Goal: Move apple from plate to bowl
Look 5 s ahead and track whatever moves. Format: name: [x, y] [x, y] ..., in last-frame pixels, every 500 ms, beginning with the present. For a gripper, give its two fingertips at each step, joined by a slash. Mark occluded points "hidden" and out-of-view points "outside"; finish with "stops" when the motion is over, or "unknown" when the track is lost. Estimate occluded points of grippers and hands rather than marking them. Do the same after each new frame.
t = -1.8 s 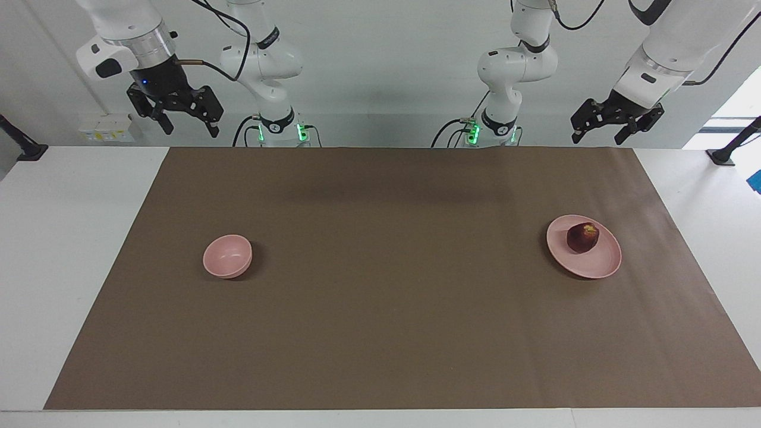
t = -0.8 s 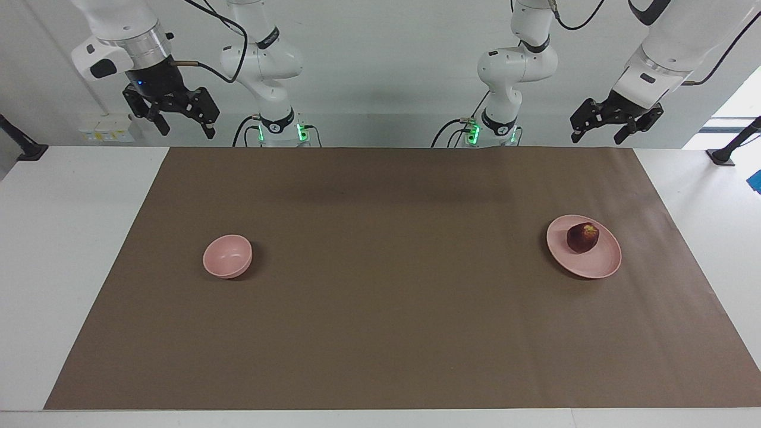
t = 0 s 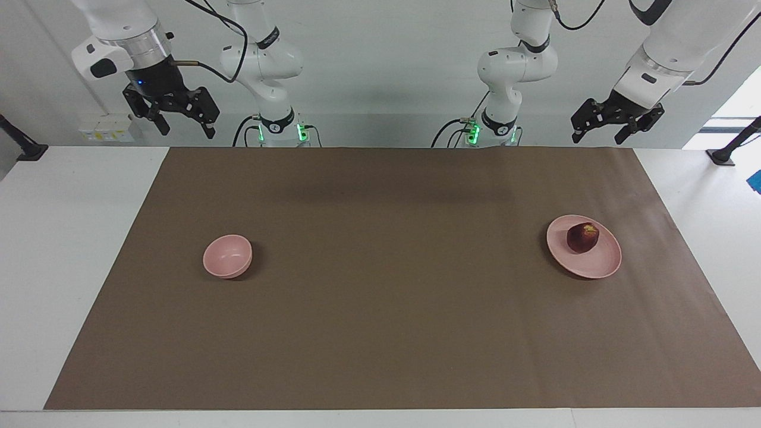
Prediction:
dark red apple: [583, 238] [583, 238] [583, 238] [583, 238] [583, 238] [583, 238] [583, 238] [583, 238] [585, 231] [589, 224] [574, 220]
robot's left gripper: [576, 140]/[616, 140] [575, 139]/[615, 139] [580, 148]/[619, 151] [594, 177]/[631, 184] [589, 198]/[624, 206] [577, 220]/[610, 228] [572, 233]/[604, 240] [570, 235]/[601, 242] [568, 232]/[593, 237] [581, 218]/[607, 223] [552, 216]/[580, 221]
robot's right gripper: [168, 131]/[210, 135] [168, 131]/[210, 135] [168, 131]/[210, 135] [168, 131]/[210, 135] [168, 131]/[210, 135] [168, 131]/[210, 135] [170, 129]/[211, 133] [170, 131]/[211, 135] [170, 130]/[211, 134] [173, 129]/[214, 133] [197, 131]/[233, 124]

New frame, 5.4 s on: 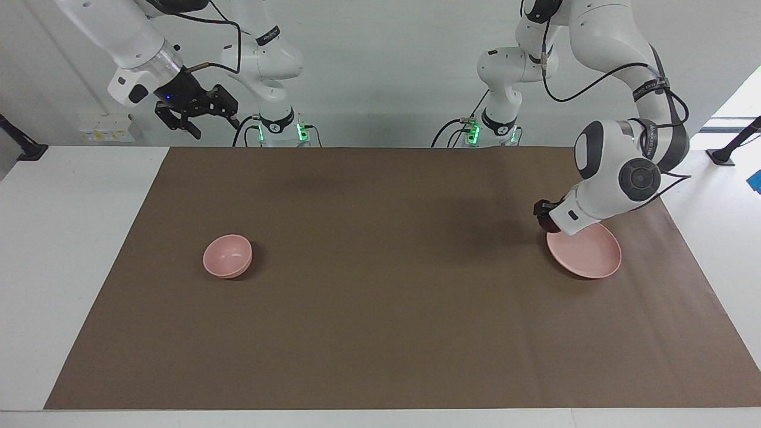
dark red apple: [551, 218] [479, 208] [414, 188] [397, 182] [340, 153] [330, 151] [318, 142] [312, 134] [310, 134] [306, 137] [284, 154]
robot's left gripper: [501, 214]/[526, 213] [453, 209]/[470, 201] [404, 196]/[418, 181] [349, 167]/[365, 153] [330, 170]/[341, 147] [316, 162]/[325, 137] [304, 150]/[313, 125] [300, 148]/[309, 123] [299, 148]/[308, 123] [299, 149]/[308, 123] [306, 160]/[315, 129]
robot's right gripper: [226, 151]/[257, 139] [255, 164]/[280, 149] [290, 170]/[307, 154] [309, 165]/[326, 148] [314, 154]/[327, 136] [309, 150]/[319, 133] [309, 149]/[319, 132] [308, 147]/[317, 130] [308, 145]/[316, 129] [307, 145]/[316, 130] [284, 156]/[298, 144]

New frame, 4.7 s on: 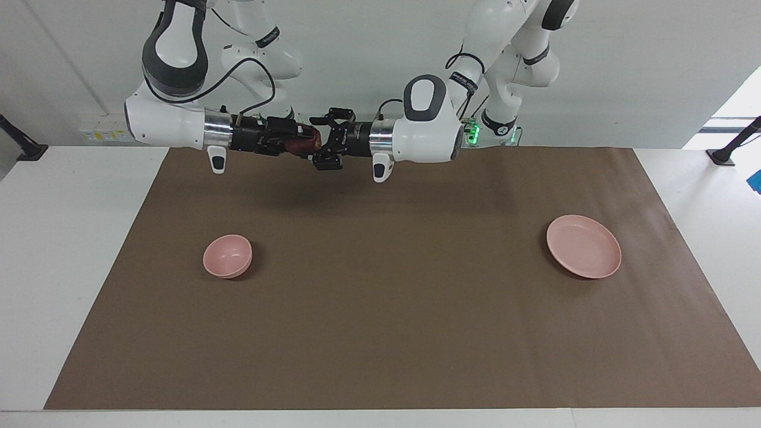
dark red apple: [303, 140] [271, 163] [250, 193] [246, 202] [233, 236] [227, 249] [225, 251] stops
robot's left gripper: [301, 154]/[310, 123] [314, 168]/[323, 138] [345, 192]/[356, 165] [394, 209]/[408, 183] [441, 214]/[458, 190] [484, 195]/[511, 182] [521, 186]/[550, 177] [532, 163]/[563, 154] [537, 168]/[568, 158] [541, 169]/[571, 158] [545, 178]/[575, 169]
robot's right gripper: [302, 148]/[313, 135] [265, 170]/[283, 160] [233, 199]/[261, 192] [212, 234]/[246, 225] [210, 252]/[242, 241] [209, 256]/[241, 245] [205, 258]/[237, 248] [206, 258]/[237, 247] [204, 258]/[238, 247] [204, 258]/[238, 247] [205, 241]/[243, 234]

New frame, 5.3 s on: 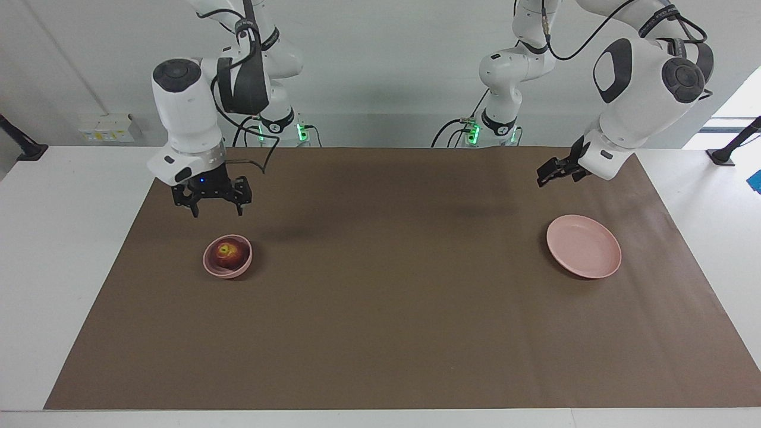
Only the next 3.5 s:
robot's left gripper: [542, 183]/[574, 178] [568, 193]/[603, 192] [589, 182]/[629, 182] [591, 155]/[632, 155] stops
robot's right gripper: [197, 213]/[238, 212] [170, 152]/[214, 154] [160, 126]/[205, 127] [162, 128]/[206, 128] [154, 128]/[199, 129] [165, 129]/[209, 129] [161, 129]/[205, 129] [158, 129]/[202, 129]

